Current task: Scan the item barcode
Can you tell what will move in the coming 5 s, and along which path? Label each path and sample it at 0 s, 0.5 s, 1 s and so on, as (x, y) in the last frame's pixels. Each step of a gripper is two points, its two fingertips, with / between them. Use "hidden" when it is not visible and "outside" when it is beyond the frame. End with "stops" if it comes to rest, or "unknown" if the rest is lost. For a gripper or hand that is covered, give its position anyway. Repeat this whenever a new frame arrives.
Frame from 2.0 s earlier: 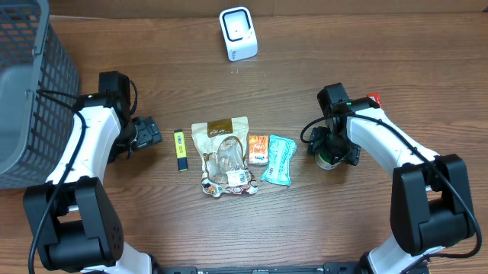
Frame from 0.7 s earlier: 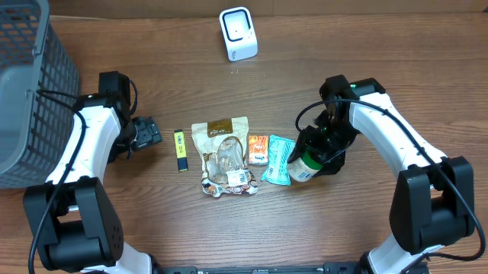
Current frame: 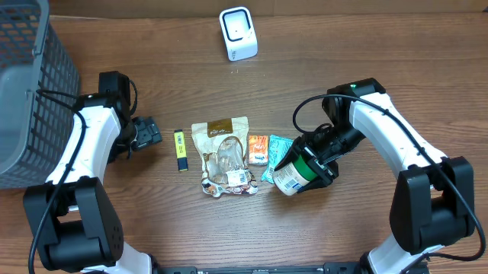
green-lidded jar: (294, 176) (292, 174) (291, 132) (289, 89) (282, 49) (254, 17) (241, 4) (242, 6) (242, 7) hidden hidden
robot's right gripper: (277, 172)/(295, 189) (275, 169)/(292, 188) (280, 143)/(298, 154) (291, 120)/(312, 126) (273, 47)/(296, 44) (242, 15)/(264, 6) (235, 10)/(256, 2) (234, 6)/(253, 3) (235, 12)/(253, 10) (235, 6)/(254, 4) (278, 3)/(302, 4)

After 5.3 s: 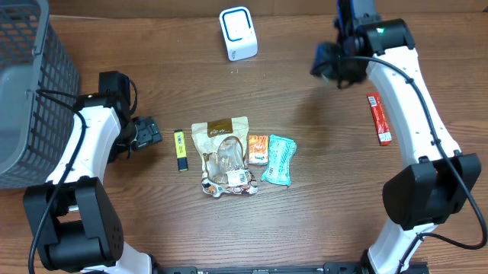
green-lidded jar: (329, 68) (351, 114) (361, 126) stops
robot's right gripper: (318, 74)/(341, 78) (347, 118)/(368, 125) (350, 123)/(373, 132) (346, 121)/(379, 133) (338, 86)/(374, 98) (294, 125)/(309, 127) (262, 143)/(268, 143) (262, 145)/(269, 144) (262, 150)/(269, 150) (260, 151)/(269, 151) (256, 152)/(264, 152)

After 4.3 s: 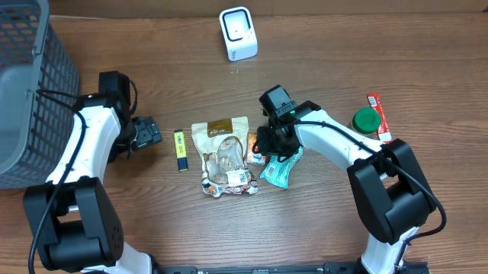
small orange packet: (256, 149) (255, 149) (254, 150) (254, 150) (263, 150) (273, 150) (282, 150) (282, 149) (281, 144) (280, 135) (282, 103)
robot's right gripper: (261, 150)/(268, 150) (257, 151)/(265, 152) (256, 152)/(263, 153) (258, 151)/(262, 151) (266, 147)/(266, 147) (285, 145)/(285, 145) (288, 149)/(288, 149) (288, 148)/(288, 148) (288, 145)/(288, 145) (286, 132)/(286, 132) (291, 110)/(291, 110)

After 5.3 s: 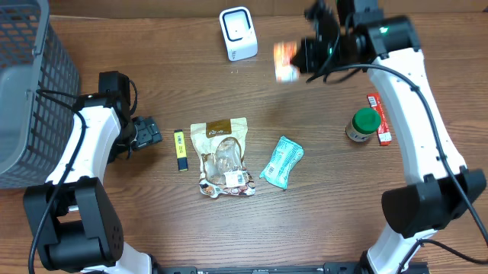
small orange packet: (286, 62) (290, 0) hidden hidden hidden hidden hidden (320, 68) (331, 86) (338, 106) (345, 118)
robot's right gripper: (293, 61)/(293, 61) outside outside (247, 2)/(247, 2) (247, 18)/(247, 18) (247, 17)/(247, 17) (258, 12)/(258, 12) (327, 67)/(328, 67) (344, 84)/(345, 84) (342, 105)/(343, 105) (351, 121)/(352, 121)

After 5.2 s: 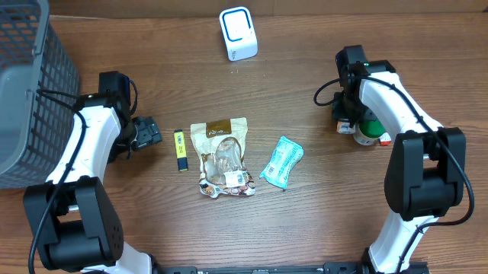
green-lidded jar: (369, 129) (373, 130) (379, 131) stops
robot's right gripper: (351, 118)/(352, 118) (356, 122)/(357, 122) (352, 111)/(353, 111) (350, 110)/(353, 111) (346, 107)/(355, 109) (317, 125)/(325, 128) (309, 131)/(319, 133) (290, 144)/(304, 145) (290, 150)/(306, 151) (287, 150)/(303, 152) (287, 154)/(291, 154)

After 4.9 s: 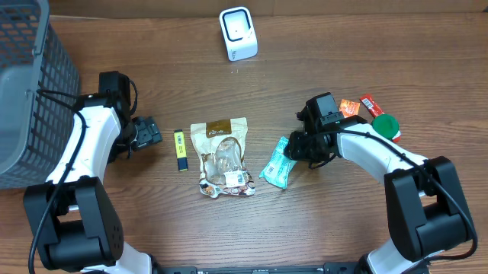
teal packet: (281, 162) (281, 158) (279, 158) (280, 165) (275, 177) (277, 170) (290, 97) (283, 27) hidden hidden hidden
robot's right gripper: (286, 153)/(295, 154) (287, 147)/(288, 148) (285, 147)/(286, 147) (285, 150)/(286, 150) (275, 168)/(276, 168) (279, 159)/(280, 159) (297, 84)/(298, 84) (295, 10)/(297, 9) outside outside outside

